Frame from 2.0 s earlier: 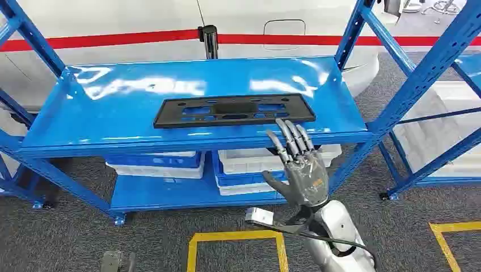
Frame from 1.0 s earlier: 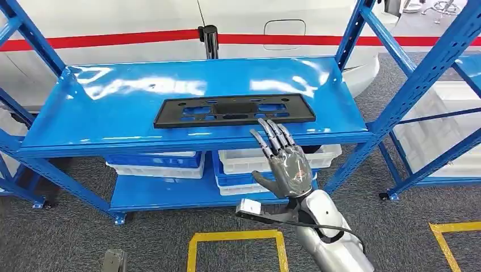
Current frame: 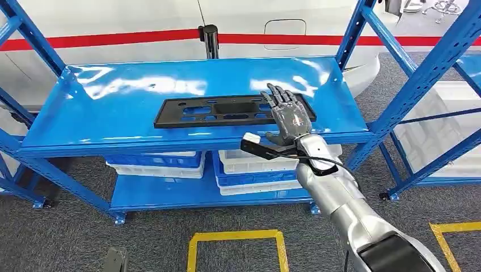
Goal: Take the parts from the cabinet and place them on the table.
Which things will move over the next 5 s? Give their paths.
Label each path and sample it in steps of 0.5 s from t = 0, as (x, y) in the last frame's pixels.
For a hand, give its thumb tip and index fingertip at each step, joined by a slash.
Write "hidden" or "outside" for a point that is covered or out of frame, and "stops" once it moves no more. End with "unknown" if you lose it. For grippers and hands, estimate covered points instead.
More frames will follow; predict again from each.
black license plate holder: (234, 110) (234, 110) (234, 110) (237, 110) (220, 115) (219, 121) (216, 128) (223, 131) (219, 136) (248, 156) (302, 168)
right robot hand: (267, 135)/(262, 92) (272, 137)/(268, 95) (278, 139)/(274, 98) (289, 135)/(290, 95) (295, 131)/(295, 91) (289, 131)/(291, 93) (289, 135)/(292, 98) (292, 134)/(297, 112) (290, 135)/(295, 112) (296, 125)/(287, 76) (300, 145)/(298, 87)

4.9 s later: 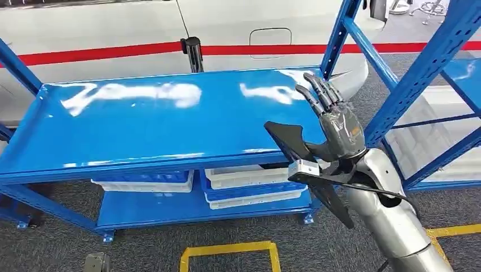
black license plate holder: (310, 169) (273, 164) (288, 168) (294, 173) (286, 180) (277, 186) (278, 188) (279, 190) (278, 191) stops
right robot hand: (299, 144)/(297, 87) (302, 148)/(303, 89) (307, 135)/(309, 107) (311, 127)/(314, 117) (314, 127)/(316, 118) stops

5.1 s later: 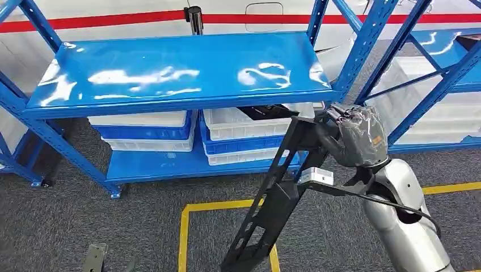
black license plate holder: (277, 193) (277, 193) (278, 194) (271, 193) (259, 186) (260, 189) (254, 187) (252, 183) (250, 180) (249, 176) (250, 176)
right robot hand: (316, 125)/(317, 117) (313, 125)/(314, 117) (311, 124)/(312, 116) (301, 120)/(303, 112) (295, 120)/(296, 111) (286, 116)/(288, 107) (286, 118)/(287, 109) (285, 114)/(285, 105) (283, 111)/(284, 101) (282, 108)/(283, 98) (284, 107)/(285, 97)

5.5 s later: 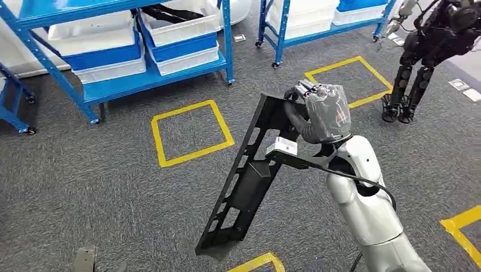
black license plate holder: (251, 175) (261, 150) (282, 124) (311, 97) (326, 85) (329, 85) (351, 88) (349, 90) (356, 90) (356, 89) (362, 91)
right robot hand: (286, 105)/(288, 95) (308, 82)/(310, 71) (339, 49)/(343, 41) (378, 10)/(383, 7) (398, 0)/(406, 0) outside outside outside outside outside outside
left robot hand: outside outside outside (132, 258)/(101, 267) (138, 258)/(108, 267) (145, 259)/(114, 267) (146, 257)/(117, 266) stops

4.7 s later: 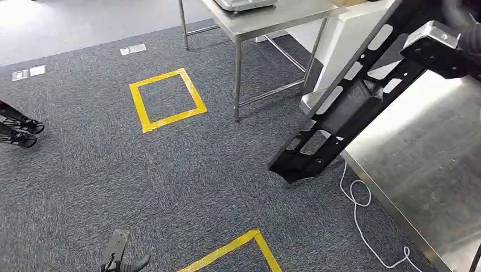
black license plate holder: (356, 89) (363, 91) (370, 88) (377, 78) (378, 69) (378, 60) (383, 58) (383, 56) (382, 55) (380, 60) (363, 70)

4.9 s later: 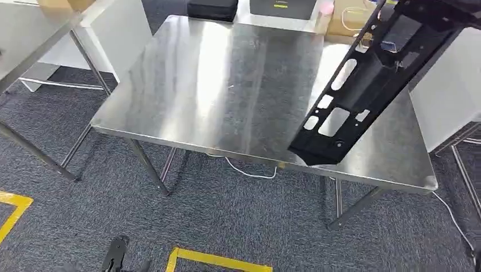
black license plate holder: (368, 71) (340, 72) (305, 78) (280, 75) (274, 74) (275, 68) (275, 65) (277, 64) (277, 64) (269, 72) (268, 64)

